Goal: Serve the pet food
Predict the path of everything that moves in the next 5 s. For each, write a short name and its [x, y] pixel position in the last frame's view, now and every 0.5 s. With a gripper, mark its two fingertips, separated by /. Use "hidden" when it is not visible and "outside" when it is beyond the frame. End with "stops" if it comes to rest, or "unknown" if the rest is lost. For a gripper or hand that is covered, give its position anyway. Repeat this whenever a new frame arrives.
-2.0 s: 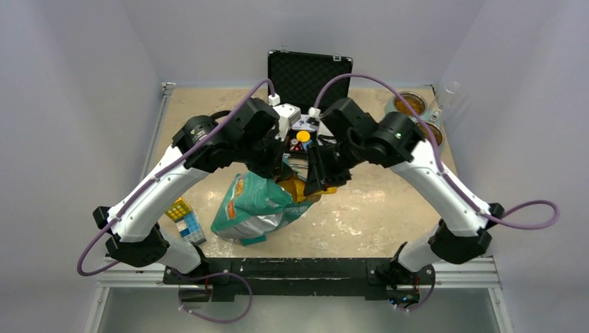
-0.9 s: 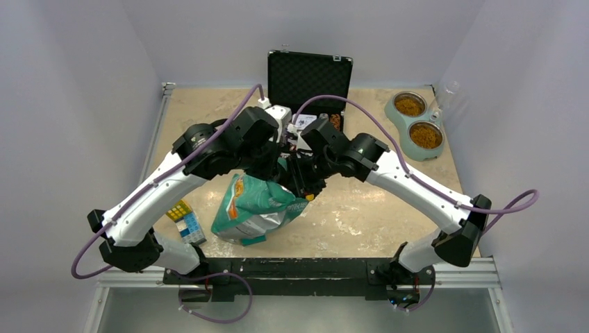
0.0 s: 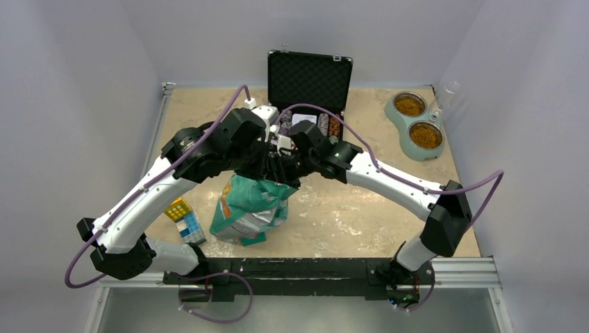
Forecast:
yellow plastic scoop: [269, 186] [271, 187] [279, 184] [289, 179] [301, 179] [307, 182] [312, 184] [315, 186] [317, 186] stops
robot's left gripper: [269, 172]/[269, 172] [277, 173]/[277, 173] [280, 168]/[280, 168] [267, 160]/[267, 160] [267, 161]/[267, 161] [268, 162]/[268, 162] [269, 163]/[269, 163] [269, 163]/[269, 163] [261, 159]/[261, 159] [248, 154]/[248, 154] [244, 151]/[244, 151]
robot's right gripper: [260, 200]/[263, 200] [275, 197]/[277, 197] [286, 188]/[287, 189] [300, 178]/[301, 179] [316, 180]/[317, 181] [325, 182]/[325, 184] [331, 187]/[331, 190] [336, 188]/[335, 192] [337, 188]/[337, 191] stops

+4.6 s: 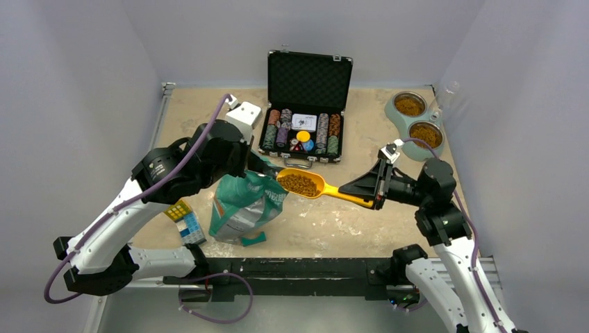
yellow plastic scoop: [318, 188] [320, 188] [322, 188] [326, 190] [331, 188] [335, 154] [343, 119] [374, 110] [410, 125] [433, 135] [441, 141]
robot's left gripper: [247, 153]/[247, 153] [243, 151]/[243, 151] [237, 148]/[237, 148] stops
robot's right gripper: [339, 190]/[339, 194] [340, 190]/[339, 194] [343, 194]/[342, 197] [347, 196]/[347, 199] [354, 194]/[352, 197] [356, 165]/[353, 169] [354, 126]/[352, 131] [395, 106]/[393, 110] [429, 123]/[427, 127] [440, 139]/[438, 144] [449, 137]/[448, 142]

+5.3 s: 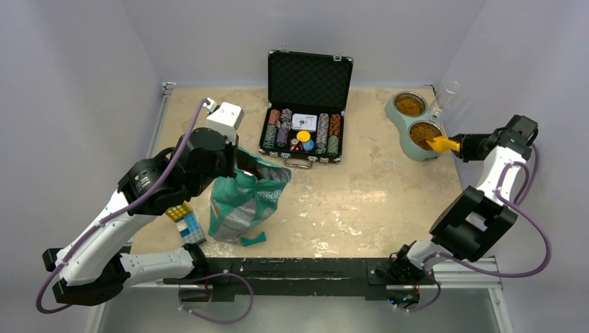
teal pet food bag: [246, 196] [246, 196] [245, 196] [244, 196] [244, 198] [244, 200] [245, 200] [244, 201] [243, 201] [267, 198] [293, 195]
yellow plastic scoop: [445, 144] [446, 124] [440, 121] [426, 128] [387, 165] [349, 202] [352, 210] stops
small teal bag clip: [253, 239] [253, 239] [253, 239] [253, 239] [253, 239] [253, 239] [253, 239] [253, 239] [253, 239] [270, 243] [285, 247]
robot's left gripper: [236, 150]/[236, 150] [236, 151]/[236, 151] [234, 152]/[234, 152] [232, 155]/[232, 155] [233, 157]/[233, 157] [234, 159]/[234, 159] [238, 161]/[238, 161] [240, 164]/[240, 164] [236, 160]/[242, 163] [231, 152]/[258, 173] [282, 159]/[301, 184]
robot's right gripper: [451, 140]/[450, 145] [448, 120]/[450, 125] [448, 115]/[452, 119] [413, 129]/[417, 132] [356, 194]/[359, 196] [357, 196]/[374, 203] [326, 182]/[345, 171] [256, 182]/[273, 162] [266, 172]/[266, 172] [290, 158]/[290, 158] [322, 155]/[322, 155]

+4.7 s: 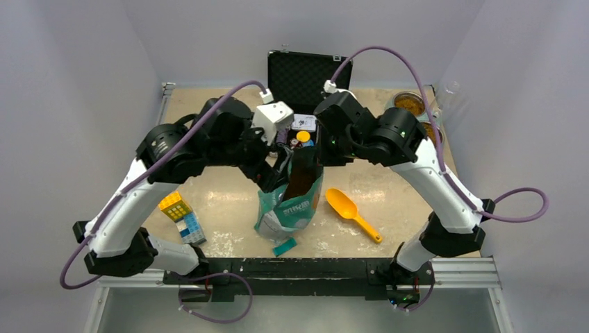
robot's left gripper: [268, 157]/[289, 180] [287, 159]/[306, 186] [297, 167]/[301, 172] [289, 170]/[289, 170] [284, 167]/[284, 167] [284, 168]/[284, 168] [284, 169]/[284, 169] [275, 159]/[275, 159] [272, 156]/[272, 157] [261, 158]/[263, 161] [262, 164]/[262, 164]
robot's right gripper: [317, 157]/[317, 157] [318, 152]/[318, 152] [313, 148]/[313, 149] [319, 152]/[335, 131] [304, 152]/[306, 121] [301, 158]/[298, 129] [298, 155]/[294, 138] [302, 138]/[302, 138] [313, 147]/[313, 147] [313, 152]/[313, 149] [295, 169]/[296, 145]

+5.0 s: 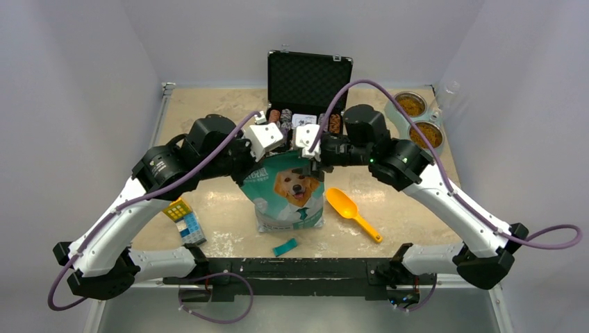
robot's left gripper: [262, 164]/[262, 164] [250, 163]/[260, 172] [249, 166]/[257, 174] [229, 177]/[244, 175] [230, 186]/[238, 152] [254, 171]/[258, 146] [251, 170]/[252, 165] [252, 177]/[254, 164] [256, 172]/[256, 172] stops
robot's right gripper: [293, 169]/[294, 146] [290, 156]/[290, 156] [291, 165]/[292, 148] [290, 161]/[290, 158] [290, 162]/[290, 159] [291, 162]/[291, 159] [281, 175]/[280, 160] [270, 161]/[270, 161] [272, 174]/[271, 169] [259, 172]/[259, 169] [269, 165]/[269, 164]

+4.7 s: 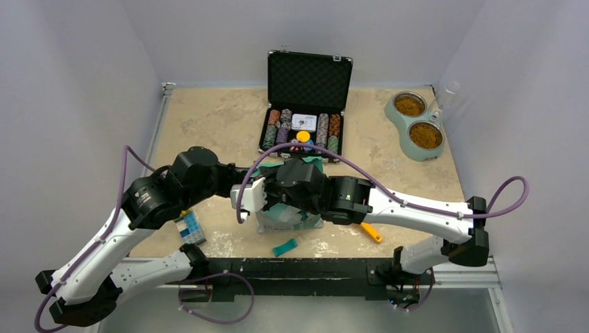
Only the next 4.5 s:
robot's left gripper: [255, 170]/[255, 170] [255, 169]/[255, 169] [255, 169]/[255, 169] [257, 168]/[257, 168] [258, 168]/[258, 168] [259, 168]/[259, 168] [258, 168]/[258, 168] [259, 164]/[259, 154] [256, 162]/[256, 162] [252, 171]/[252, 145]
robot's right gripper: [260, 167]/[260, 167] [270, 164]/[270, 164] [282, 160]/[283, 156] [298, 155]/[299, 154] [308, 155]/[308, 155] [311, 155]/[312, 154] [316, 153]/[316, 153] [319, 153]/[319, 153] [303, 174]/[309, 141] [334, 167]/[357, 134]

